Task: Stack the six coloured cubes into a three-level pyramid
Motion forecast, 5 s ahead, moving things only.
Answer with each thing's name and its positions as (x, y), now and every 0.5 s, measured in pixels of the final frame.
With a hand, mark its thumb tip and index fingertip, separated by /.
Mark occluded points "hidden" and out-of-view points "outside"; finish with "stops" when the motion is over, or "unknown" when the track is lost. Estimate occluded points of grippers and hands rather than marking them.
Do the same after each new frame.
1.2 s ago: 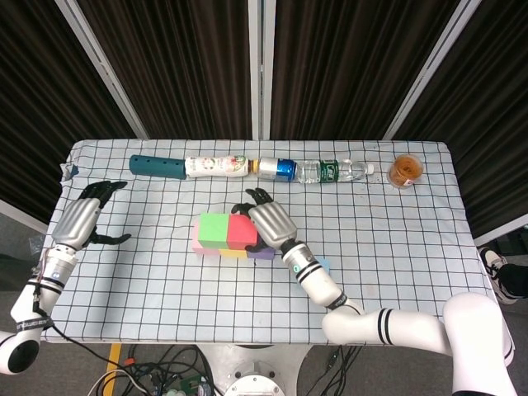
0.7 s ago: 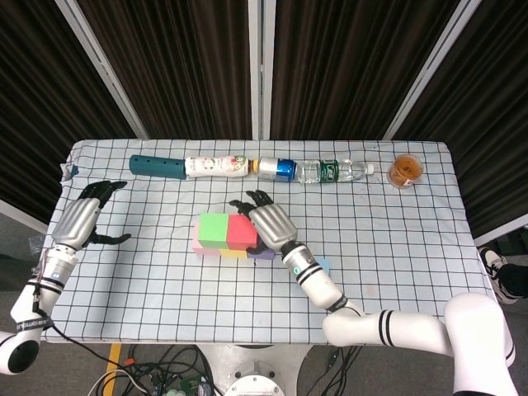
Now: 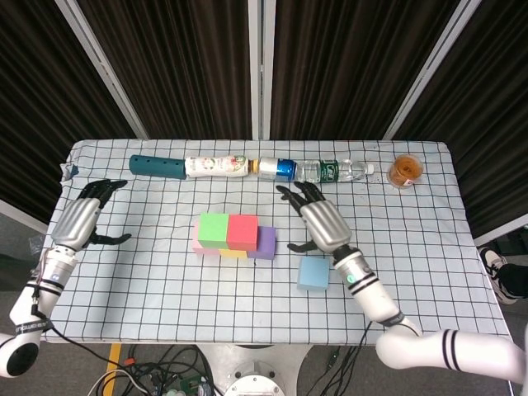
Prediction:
light blue cube: (314, 273) (313, 273) (313, 272) (312, 270) (316, 253) (267, 224) (232, 221) (227, 219) (222, 221) stops
left robot hand: (131, 235)/(128, 181) (138, 236)/(135, 183) (137, 237)/(134, 183) (134, 235)/(131, 181) (133, 235)/(130, 181) (124, 232)/(119, 181) (122, 238)/(116, 187) (123, 239)/(118, 188) stops
right robot hand: (288, 245)/(276, 186) (331, 283)/(326, 227) (320, 289)/(316, 236) (315, 286)/(310, 242) (319, 269)/(312, 236) (272, 239)/(260, 204) (237, 234)/(223, 202) (231, 233)/(219, 201) (226, 237)/(214, 204) stops

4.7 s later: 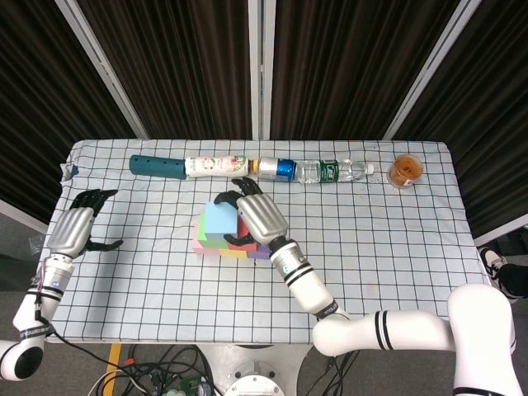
right robot hand: (224, 236)/(214, 202) (225, 236)/(215, 202) (226, 236)/(216, 199) (226, 235)/(215, 188) (225, 234)/(215, 181) (224, 232)/(214, 179) (223, 232)/(212, 179) (223, 232)/(212, 180) (223, 233)/(213, 181) stops

